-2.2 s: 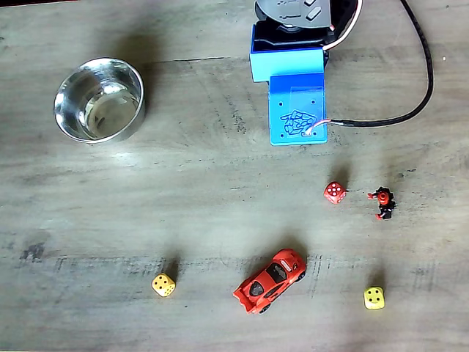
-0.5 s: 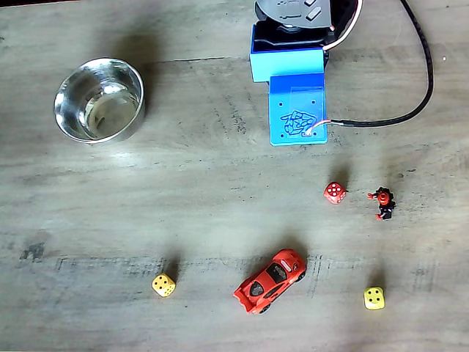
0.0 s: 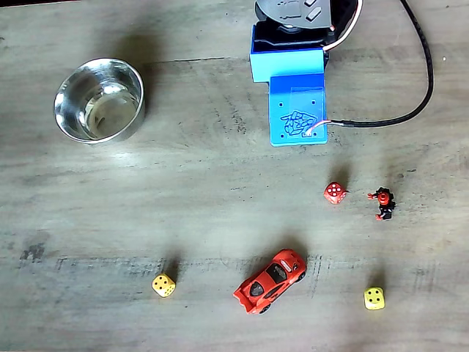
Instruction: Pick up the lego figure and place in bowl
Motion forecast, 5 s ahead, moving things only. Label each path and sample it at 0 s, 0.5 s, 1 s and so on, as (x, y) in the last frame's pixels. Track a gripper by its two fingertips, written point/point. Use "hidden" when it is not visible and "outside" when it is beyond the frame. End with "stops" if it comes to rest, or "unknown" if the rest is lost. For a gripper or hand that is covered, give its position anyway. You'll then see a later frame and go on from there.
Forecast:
robot gripper: (292, 122)/(299, 120) (289, 130)/(295, 128) (281, 141)/(288, 137) (279, 146)/(286, 141) (314, 179)/(321, 174) (361, 213)/(368, 208) (368, 221)/(375, 217) (363, 214)/(371, 212) (359, 197)/(367, 196) (363, 196)/(371, 194) (366, 198)/(391, 199)

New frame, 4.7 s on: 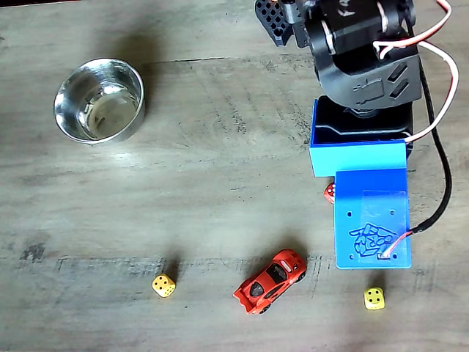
robot gripper: (365, 195)/(372, 194) (366, 200)/(404, 203) (365, 199)/(420, 197) (357, 198)/(410, 197) (356, 202)/(407, 201) (360, 213)/(411, 214) (370, 212)/(421, 213) (374, 210)/(423, 211) stops

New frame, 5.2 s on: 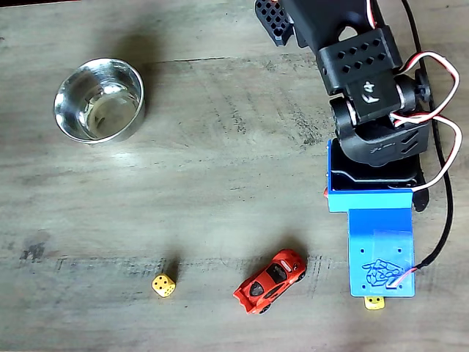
robot gripper: (373, 208)/(420, 210) (373, 208)/(401, 210) (373, 208)/(389, 209) (373, 208)/(389, 209) (375, 207)/(391, 208) (375, 208)/(390, 208) (358, 204)/(374, 205) (268, 173)/(283, 178) (153, 120)/(166, 129) (107, 80)/(114, 87) (95, 81)/(101, 87)

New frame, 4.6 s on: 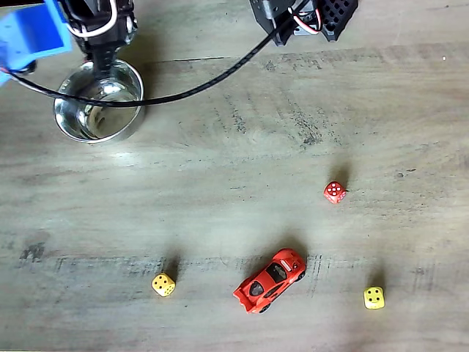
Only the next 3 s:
robot gripper: (98, 73)/(104, 79) (95, 83)/(100, 90) (91, 93)/(95, 100) (95, 102)/(100, 110) (101, 110)/(106, 119) (101, 112)/(105, 116) (101, 112)/(100, 103)

